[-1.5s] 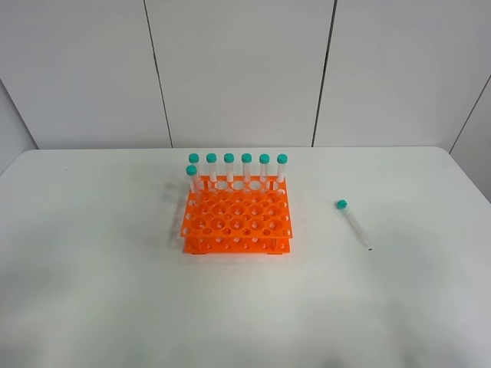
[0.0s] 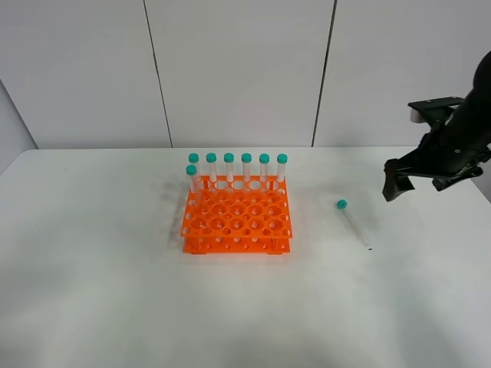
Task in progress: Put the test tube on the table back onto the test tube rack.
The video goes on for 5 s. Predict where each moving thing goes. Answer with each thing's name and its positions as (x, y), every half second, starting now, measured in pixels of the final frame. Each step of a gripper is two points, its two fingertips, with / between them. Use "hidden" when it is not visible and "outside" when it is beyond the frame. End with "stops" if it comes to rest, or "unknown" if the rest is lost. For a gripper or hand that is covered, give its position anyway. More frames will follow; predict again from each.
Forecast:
clear test tube with green cap: (354, 223) (354, 223) (354, 223) (354, 223) (358, 212) (379, 193) (381, 203) (293, 194) (272, 203) (267, 202) (266, 199)
right gripper: (388, 200)/(439, 190) (365, 211)/(411, 203) (342, 222)/(384, 216) (343, 229)/(372, 226) (356, 224)/(371, 221) (377, 203)/(389, 206) (373, 206)/(382, 223) (291, 208)/(298, 218) (272, 218)/(279, 228) (267, 217)/(275, 227) (266, 213)/(274, 224)

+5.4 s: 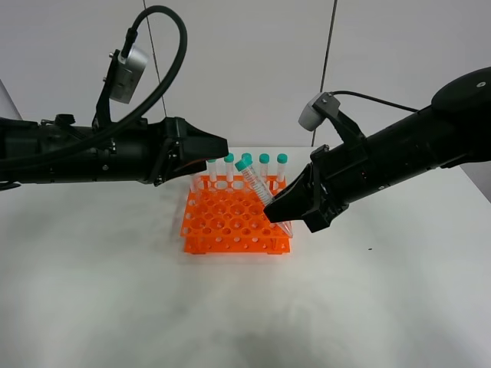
left gripper: (228, 148)/(206, 166) (236, 146)/(214, 164) (244, 146)/(222, 164) (253, 151)/(231, 168) (260, 155)/(239, 171) (258, 157)/(243, 168) stops
right gripper: (264, 211)/(272, 222) (263, 211)/(271, 222) (263, 211)/(271, 222) (263, 210)/(270, 221) (262, 209)/(270, 221) (262, 209)/(270, 220) (259, 212)/(266, 223) (266, 201)/(274, 213) (301, 188)/(320, 195) (348, 186)/(386, 184) (394, 192)/(444, 184)

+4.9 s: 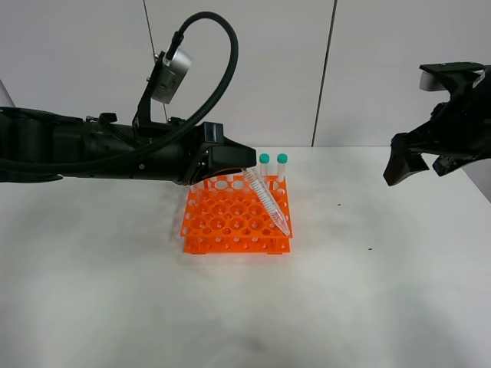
clear test tube with green cap: (264, 197) (264, 197) (264, 197) (264, 197) (264, 197) (240, 145) (209, 144) (193, 154) (217, 164) (217, 163) (213, 169)
left gripper: (255, 158)/(244, 167) (255, 158)/(244, 167) (255, 158)/(244, 167) (255, 158)/(244, 167) (255, 158)/(244, 167) (228, 104)/(216, 116) (202, 118)/(196, 111) (194, 141)/(193, 119) (231, 145)/(221, 130) (233, 141)/(222, 129) (228, 147)/(217, 136)
right gripper: (388, 184)/(440, 175) (424, 236)/(466, 235) (460, 287)/(489, 295) outside outside outside outside outside outside outside outside

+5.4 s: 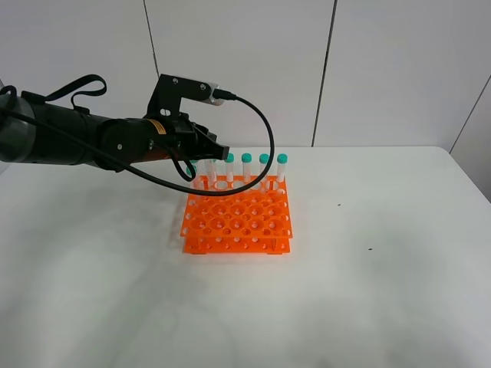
clear test tube with green cap: (211, 173) (212, 183) (213, 190) stops
left gripper: (226, 153)/(214, 142) (228, 166)/(217, 153) (230, 177)/(219, 164) (231, 183)/(220, 170) (232, 185)/(220, 170) (226, 163)/(217, 149) (220, 140)/(215, 127) (194, 156)/(177, 146) (160, 183)/(128, 177) (114, 201)/(78, 197) (68, 219)/(27, 218)

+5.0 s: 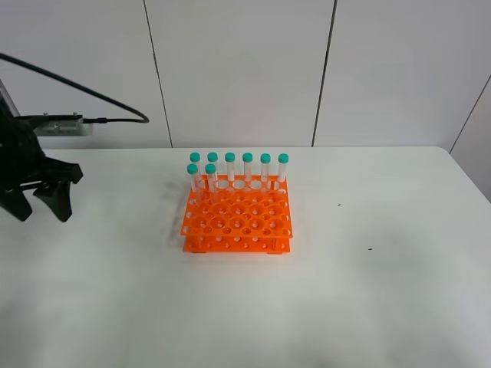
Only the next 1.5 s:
left gripper: (64, 221)/(23, 220) (2, 326)/(0, 326) outside outside

